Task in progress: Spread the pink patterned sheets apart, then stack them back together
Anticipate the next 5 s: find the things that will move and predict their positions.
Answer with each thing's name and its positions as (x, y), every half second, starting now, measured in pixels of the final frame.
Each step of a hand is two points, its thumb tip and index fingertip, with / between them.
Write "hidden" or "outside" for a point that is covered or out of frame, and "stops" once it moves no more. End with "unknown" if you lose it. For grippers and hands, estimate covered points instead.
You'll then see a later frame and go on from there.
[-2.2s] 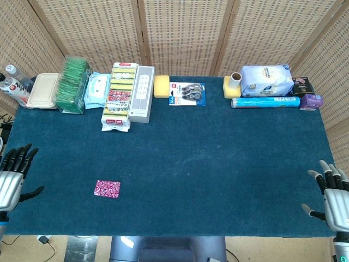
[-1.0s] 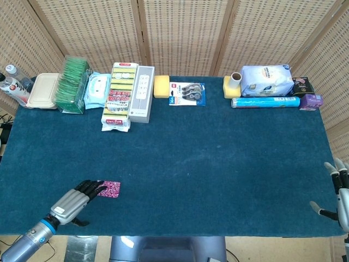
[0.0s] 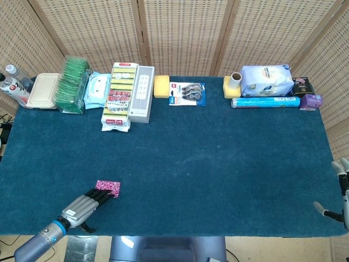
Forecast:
pink patterned sheet: (107, 189) (105, 187) (102, 184) (101, 184) (101, 184) (101, 184) (101, 184) (95, 175) (88, 169) stops
left robot hand: (95, 230)/(114, 195) (94, 224)/(111, 189) (92, 220)/(108, 185) (92, 221)/(109, 186) (93, 219)/(110, 184) (92, 214)/(109, 179) (93, 225)/(111, 191) (91, 216)/(105, 181) (84, 208)/(97, 172) (84, 218)/(99, 181) (89, 226)/(108, 190)

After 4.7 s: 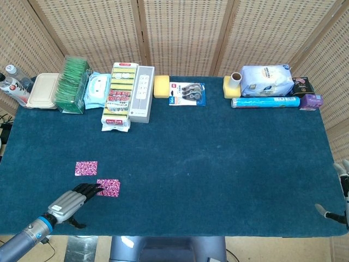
pink patterned sheet: (107, 187) (107, 187) (108, 186) (111, 181) (115, 178) (118, 176) (118, 176) (118, 176) (118, 176) (119, 168) (121, 166)
left robot hand: (86, 226)/(104, 189) (91, 226)/(110, 191) (96, 224)/(115, 190) (100, 219)/(119, 186) (106, 213)/(124, 180) (109, 209)/(127, 176) (109, 208)/(128, 175) (107, 211)/(127, 177) (107, 216)/(127, 183) (111, 206)/(129, 174) (115, 201)/(132, 169)

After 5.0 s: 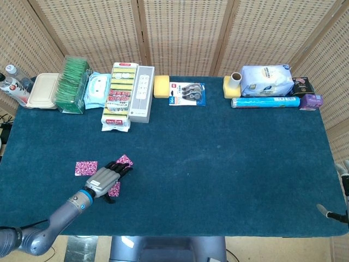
pink patterned sheet: (108, 189) (108, 189) (108, 189) (108, 189) (108, 190) (107, 191) (107, 191) (105, 187) (104, 177) (106, 172) (104, 168)
left robot hand: (115, 201)/(132, 169) (107, 201)/(119, 171) (103, 200)/(111, 173) (103, 200)/(109, 176) (104, 200)/(110, 180) (105, 200)/(110, 181) (104, 199)/(109, 181) (102, 195)/(108, 177) (101, 185)/(108, 167) (102, 179)/(110, 162) (99, 176)/(107, 159)

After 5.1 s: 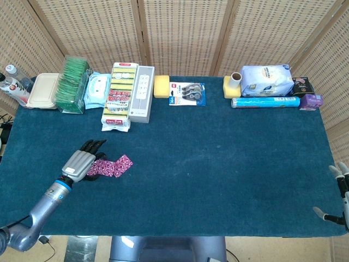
pink patterned sheet: (103, 168) (108, 168) (114, 166) (118, 166) (119, 165) (117, 166) (118, 166) stops
left robot hand: (99, 175)/(106, 158) (104, 176)/(107, 159) (111, 176)/(111, 158) (116, 176)/(114, 158) (117, 176)/(115, 158) (116, 176)/(112, 159) (119, 176)/(112, 159) (122, 174)/(115, 157) (125, 173)/(118, 157) (125, 174)/(117, 158) (122, 175)/(115, 157)

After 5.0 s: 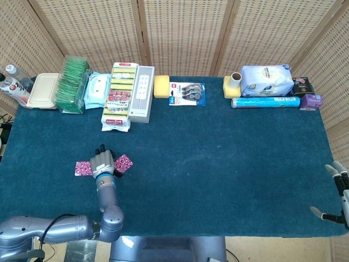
left robot hand: (122, 175)/(115, 157) (120, 168)/(113, 145) (107, 163)/(106, 140) (92, 172)/(92, 149) (81, 177)/(83, 155) (85, 177)/(86, 157) (87, 177)/(87, 160) (87, 175)/(86, 161) (84, 174)/(84, 159) stops

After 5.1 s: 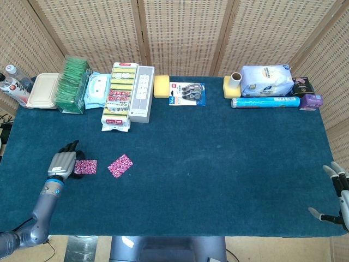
pink patterned sheet: (86, 167) (86, 167) (86, 167) (86, 167) (87, 166) (97, 164) (107, 167) (112, 167) (117, 164) (120, 166) (121, 166)
left robot hand: (83, 175)/(84, 158) (86, 175)/(86, 159) (86, 175)/(86, 159) (85, 175)/(86, 159) (87, 174)/(88, 158) (97, 172)/(98, 156) (105, 177)/(105, 160) (110, 177)/(107, 161) (115, 175)/(111, 159) (119, 175)/(113, 159) (121, 174)/(113, 159)

